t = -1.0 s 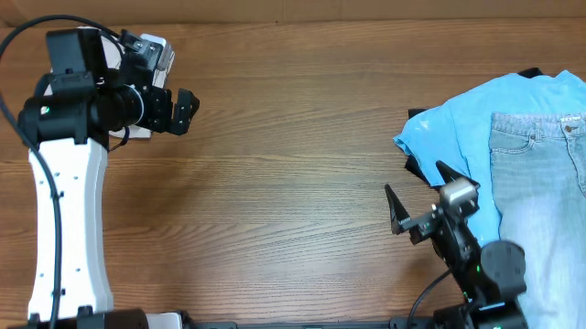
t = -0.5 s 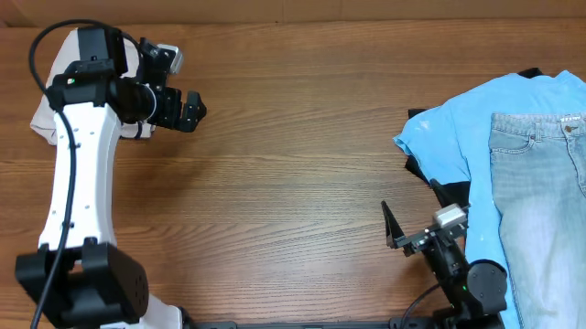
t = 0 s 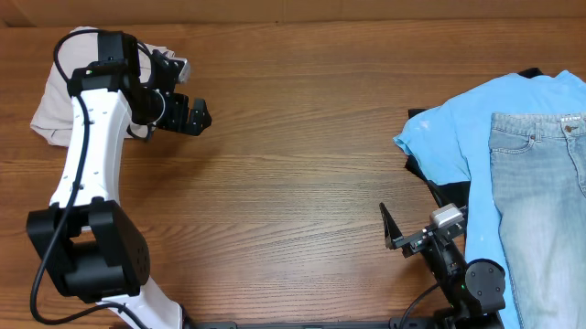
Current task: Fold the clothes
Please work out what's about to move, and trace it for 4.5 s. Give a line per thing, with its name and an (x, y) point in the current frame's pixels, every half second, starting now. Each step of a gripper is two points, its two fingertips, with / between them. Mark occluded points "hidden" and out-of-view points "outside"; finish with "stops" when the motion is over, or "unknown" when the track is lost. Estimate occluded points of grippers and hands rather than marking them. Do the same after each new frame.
robot's left gripper: (171, 115)/(209, 121) (171, 116)/(209, 122) (190, 112)/(238, 140) (127, 132)/(192, 152) (144, 179)/(202, 187) (162, 191)/(213, 198) stops

